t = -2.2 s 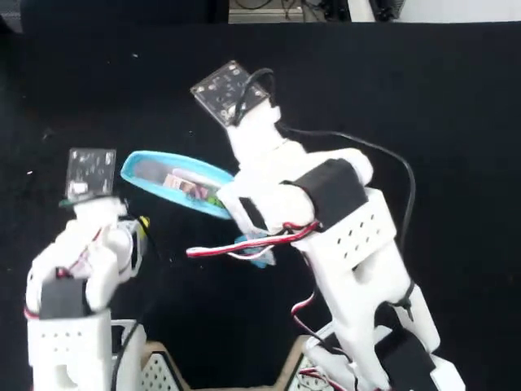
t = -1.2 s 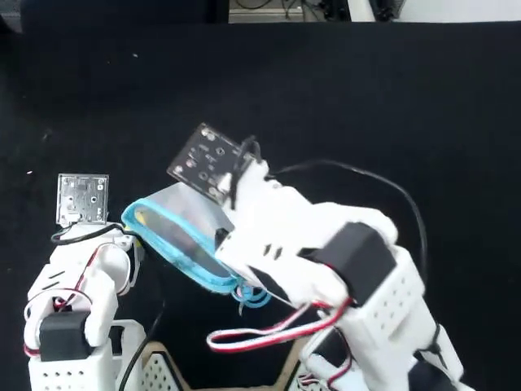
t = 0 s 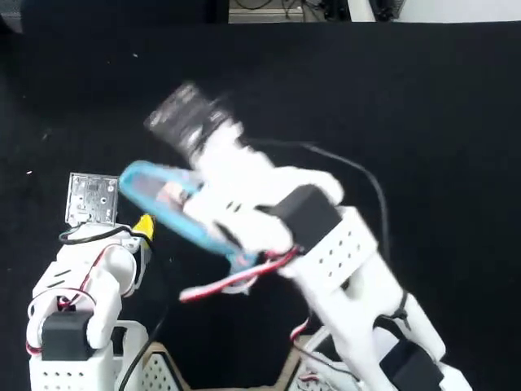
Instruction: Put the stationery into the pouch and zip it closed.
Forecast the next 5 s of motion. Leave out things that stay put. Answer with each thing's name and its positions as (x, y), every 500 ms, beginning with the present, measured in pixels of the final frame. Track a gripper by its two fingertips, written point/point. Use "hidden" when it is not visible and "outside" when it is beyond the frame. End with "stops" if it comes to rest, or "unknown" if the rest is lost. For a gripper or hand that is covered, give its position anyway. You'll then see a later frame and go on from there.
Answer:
blue-trimmed mesh zipper pouch: (190, 212) (193, 177) (188, 182) (171, 205) (165, 198) (162, 194) (165, 193) (171, 192) (174, 194) (176, 194) (177, 191)
left gripper: (129, 213)/(147, 214) (138, 211)/(158, 213) (168, 218)/(189, 226) (168, 218)/(187, 226) (160, 214)/(179, 222) (155, 212)/(174, 220) (156, 212)/(175, 219) (156, 212)/(175, 217) (157, 212)/(176, 217) (155, 212)/(177, 218) (149, 212)/(180, 221)
right gripper: (212, 223)/(221, 213) (215, 200)/(225, 192) (208, 205)/(218, 196) (218, 220)/(223, 186) (204, 244)/(227, 206) (190, 255)/(226, 216) (180, 251)/(214, 218) (178, 251)/(204, 225) (187, 244)/(206, 223) (191, 238)/(204, 221) (187, 232)/(199, 217)

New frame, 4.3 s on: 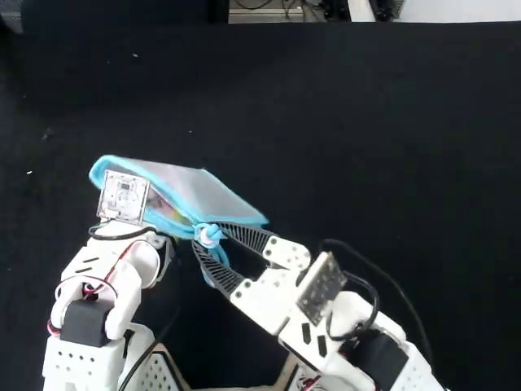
blue-trimmed mesh zipper pouch: (176, 195) (177, 192) (178, 189) (172, 188) (149, 197) (168, 194) (177, 209) (151, 215) (152, 221) (152, 227) (158, 230)
left gripper: (157, 212)/(176, 217) (151, 212)/(179, 220) (145, 212)/(182, 223) (142, 212)/(186, 227) (147, 213)/(192, 229) (126, 209)/(176, 216) (115, 211)/(162, 223) (128, 244)/(181, 269) (139, 245)/(189, 271) (149, 245)/(197, 274) (156, 240)/(202, 269)
right gripper: (192, 240)/(207, 222) (188, 234)/(201, 218) (185, 229)/(195, 214) (178, 219)/(187, 206) (169, 202)/(178, 189) (185, 221)/(195, 204) (172, 247)/(182, 230) (152, 237)/(162, 217) (161, 236)/(171, 217) (170, 236)/(179, 216) (182, 235)/(192, 215)

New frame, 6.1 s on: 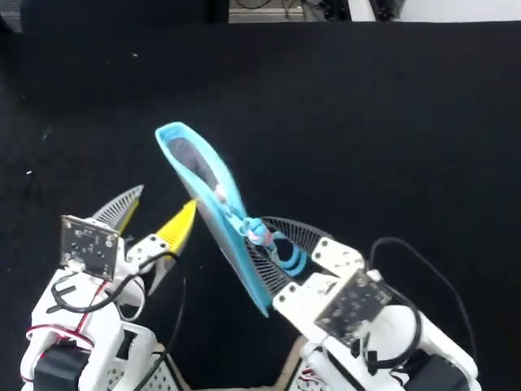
blue-trimmed mesh zipper pouch: (215, 210) (199, 222) (188, 226) (203, 205) (218, 213) (234, 237) (214, 235) (203, 232) (199, 227) (197, 224) (194, 221)
left gripper: (143, 185)/(196, 200) (183, 222)/(228, 253) (211, 245)/(251, 286) (200, 216)/(241, 248) (204, 219)/(246, 251) (228, 239)/(264, 283) (220, 257)/(257, 306) (199, 248)/(242, 292) (187, 236)/(233, 273) (186, 232)/(232, 269) (185, 228)/(232, 264)
right gripper: (243, 235)/(257, 218) (240, 235)/(255, 217) (238, 235)/(253, 218) (241, 247)/(257, 227) (248, 267)/(264, 250) (265, 279)/(281, 258) (253, 272)/(268, 249) (250, 274)/(262, 252) (246, 274)/(258, 254) (240, 272)/(251, 252) (234, 270)/(245, 250)

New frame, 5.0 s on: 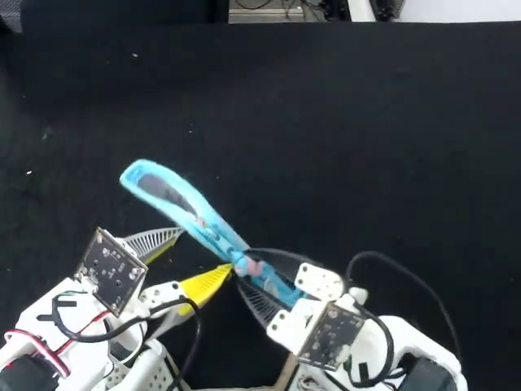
blue-trimmed mesh zipper pouch: (194, 221) (208, 218) (265, 234) (275, 236) (276, 239) (277, 241) (269, 240) (261, 239) (251, 239) (236, 241) (222, 235)
left gripper: (185, 228)/(232, 264) (191, 237)/(238, 282) (202, 241)/(246, 287) (194, 242)/(239, 284) (208, 236)/(245, 281) (222, 230)/(250, 278) (225, 237)/(244, 271) (228, 244)/(238, 265) (222, 250)/(227, 262) (203, 253)/(208, 265) (184, 252)/(190, 262)
right gripper: (234, 270)/(245, 250) (215, 282)/(229, 258) (227, 288)/(242, 264) (243, 284)/(257, 259) (245, 285)/(258, 260) (247, 285)/(259, 261) (268, 275)/(284, 257) (289, 265)/(309, 253) (305, 255)/(325, 246) (313, 247)/(329, 233) (316, 240)/(327, 224)

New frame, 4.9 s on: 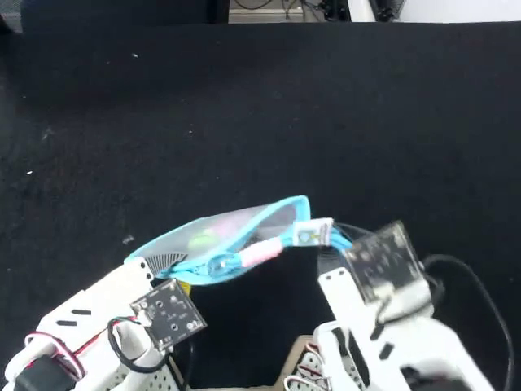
blue-trimmed mesh zipper pouch: (224, 242) (211, 208) (173, 173) (170, 172) (193, 176) (210, 180) (211, 181) (211, 181) (213, 182) (219, 182) (221, 185)
left gripper: (188, 255)/(193, 266) (166, 236)/(176, 243) (145, 211)/(155, 215) (144, 210)/(154, 214) (161, 216)/(170, 222) (172, 219)/(182, 228) (173, 220)/(183, 228) (173, 220)/(183, 228) (178, 223)/(188, 231) (185, 223)/(195, 232) (188, 226)/(198, 235)
right gripper: (320, 239)/(331, 223) (291, 243)/(304, 223) (229, 250)/(253, 211) (204, 237)/(227, 201) (194, 232)/(216, 197) (192, 233)/(217, 200) (189, 235)/(217, 205) (190, 231)/(218, 200) (194, 234)/(217, 214) (221, 218)/(238, 200) (233, 208)/(247, 191)

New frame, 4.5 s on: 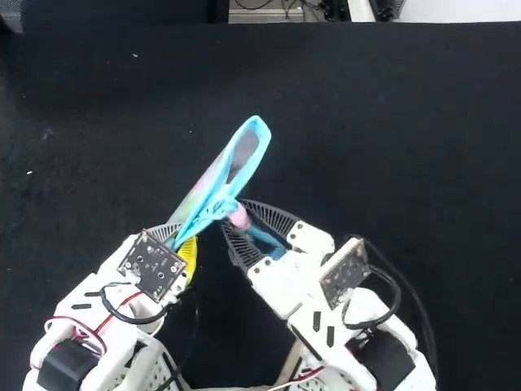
blue-trimmed mesh zipper pouch: (219, 182) (221, 185) (223, 187) (224, 190) (225, 193) (225, 193) (226, 193) (227, 194) (228, 195) (226, 194) (214, 188)
right gripper: (221, 218)/(238, 200) (233, 208)/(247, 191) (243, 188)/(258, 170) (276, 175)/(289, 156) (311, 158)/(322, 141) (332, 139)/(343, 125) (344, 124)/(354, 112) (354, 108)/(364, 97) (366, 96)/(378, 85) (386, 98)/(408, 85) (342, 142)/(370, 133)

